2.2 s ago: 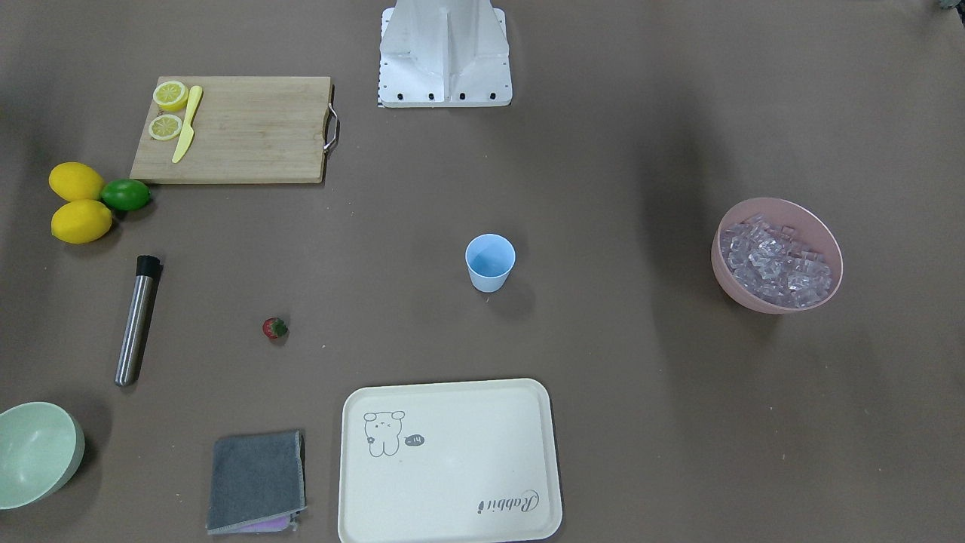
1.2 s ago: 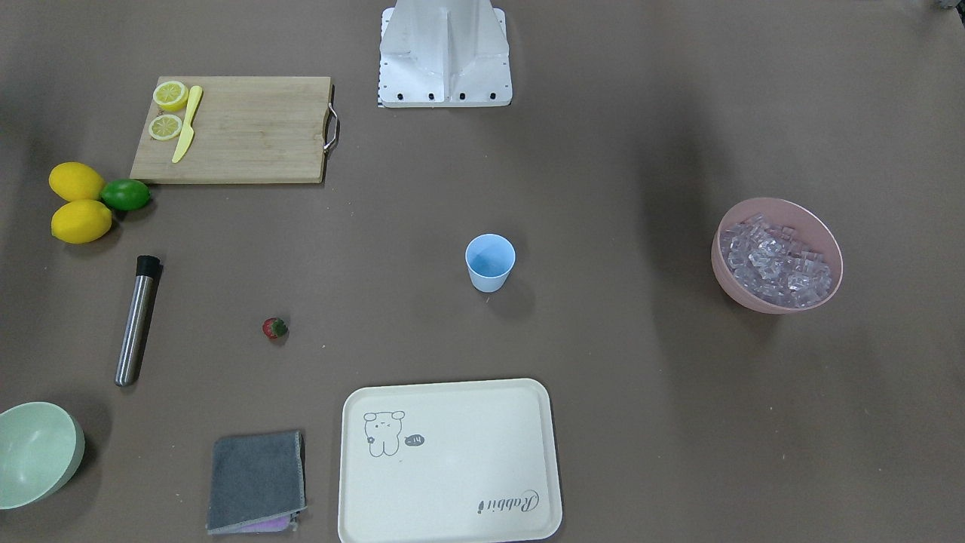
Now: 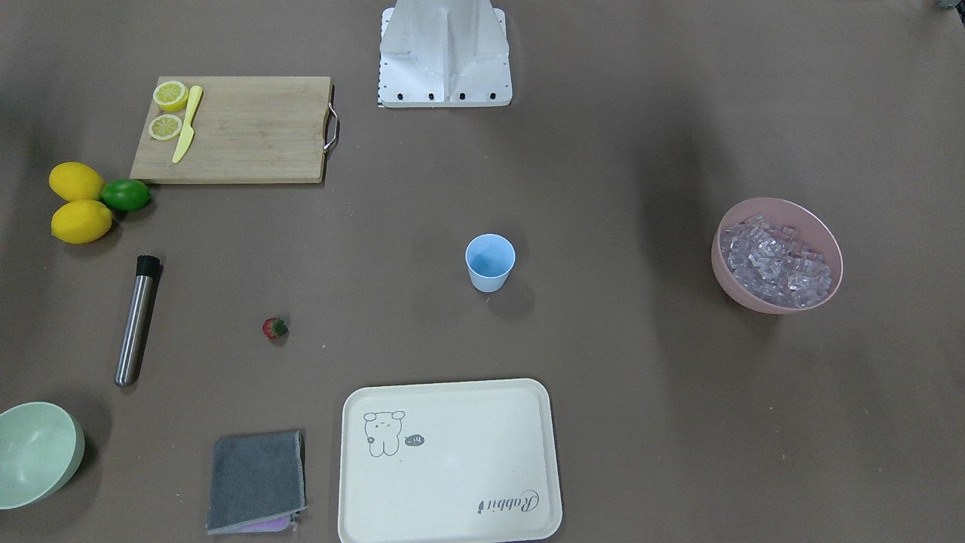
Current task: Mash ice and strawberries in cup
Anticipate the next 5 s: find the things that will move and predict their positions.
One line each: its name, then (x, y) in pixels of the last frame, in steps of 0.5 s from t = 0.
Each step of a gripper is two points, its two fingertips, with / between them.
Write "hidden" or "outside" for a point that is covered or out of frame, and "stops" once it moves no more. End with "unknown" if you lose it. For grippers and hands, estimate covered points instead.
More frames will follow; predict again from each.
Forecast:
robot's left gripper: outside outside outside outside/(952, 212) (888, 247)/(826, 244) (818, 260)/(763, 256) (808, 264)/(755, 261) (798, 268)/(747, 265) stops

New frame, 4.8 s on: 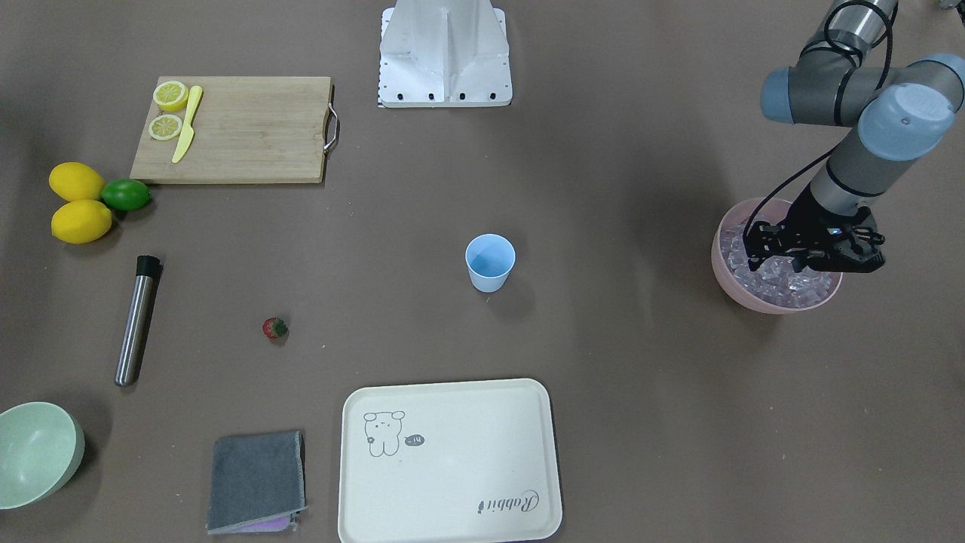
clear ice cube: (769, 262) (766, 262) (763, 261) (763, 261) (763, 261) (763, 261) (769, 255) (775, 249) (703, 245) (605, 241) (507, 237)
robot's left gripper: (793, 268)/(752, 267) (785, 264)/(745, 262) (778, 261)/(739, 258) (778, 262)/(743, 259) (773, 261)/(748, 259) (765, 260)/(752, 259) (784, 253)/(770, 252) (797, 247)/(782, 245) (658, 250)/(643, 247) (532, 235)/(518, 232) (500, 240)/(486, 237)

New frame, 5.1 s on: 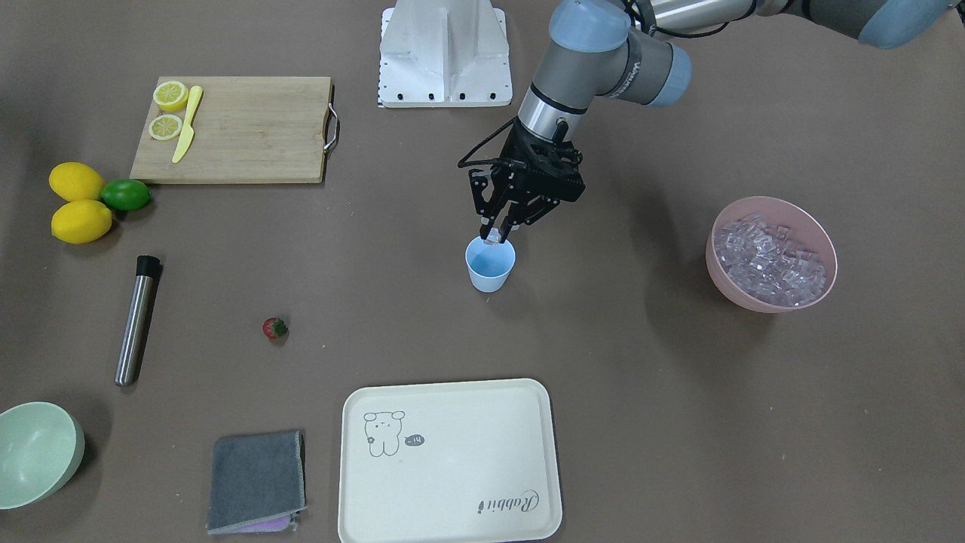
clear ice cube: (493, 237) (491, 250) (489, 263) stops
robot's left gripper: (500, 241)/(486, 238) (504, 249)/(490, 246) (499, 252)/(484, 249) (518, 256)/(474, 248) (590, 260)/(534, 254) (694, 238)/(632, 236) (756, 236)/(696, 234) (787, 236)/(729, 236) (804, 245)/(752, 246) (800, 257)/(755, 258) (785, 258)/(746, 257)

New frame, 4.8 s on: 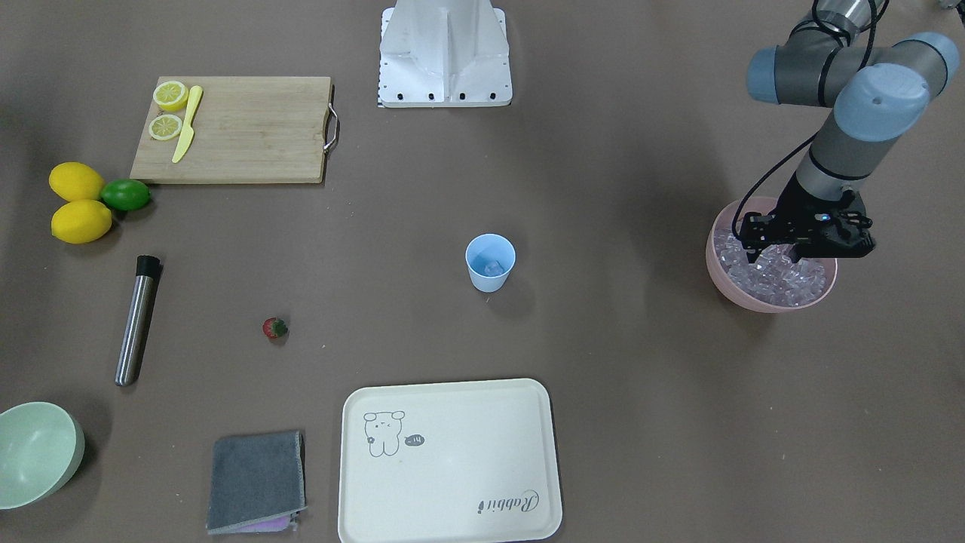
clear ice cube: (764, 258) (764, 258) (764, 258) (764, 259) (763, 261) (774, 266) (785, 272) (791, 277) (658, 260) (528, 243) (514, 251)
robot's left gripper: (792, 259)/(751, 259) (778, 257)/(741, 256) (780, 259)/(744, 257) (779, 260)/(746, 258) (774, 261)/(748, 260) (772, 263)/(754, 262) (817, 267)/(797, 266) (797, 278)/(777, 276) (644, 267)/(624, 264) (535, 244)/(517, 241) (503, 246)/(484, 243)

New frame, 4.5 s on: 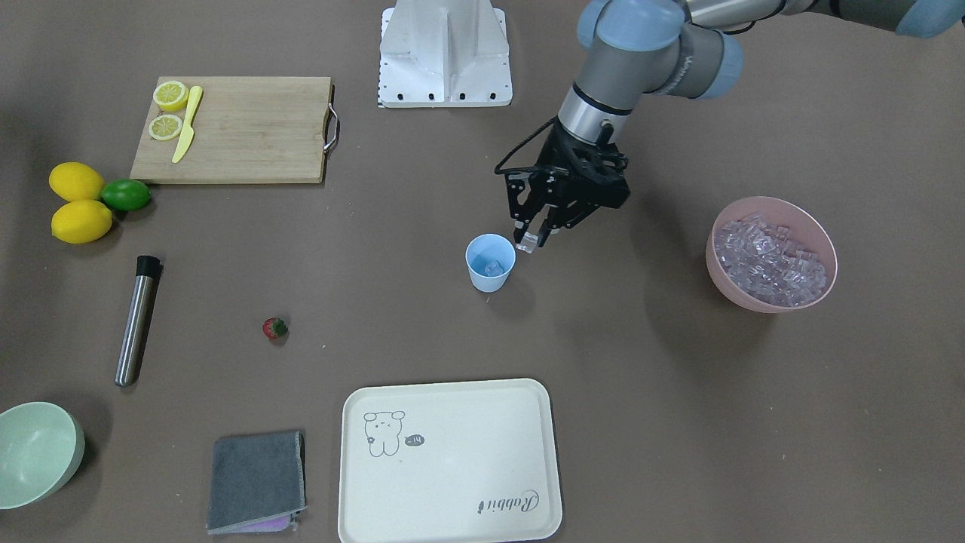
clear ice cube: (528, 243) (514, 251) (501, 259) (488, 267) stops
robot's left gripper: (536, 245)/(518, 241) (503, 246)/(484, 243) (505, 258)/(487, 255) (528, 259)/(479, 252) (618, 259)/(558, 254) (770, 241)/(708, 245) (837, 225)/(782, 240) (820, 231)/(773, 250) (796, 234)/(756, 252) (784, 241)/(752, 254) (781, 246)/(755, 256)

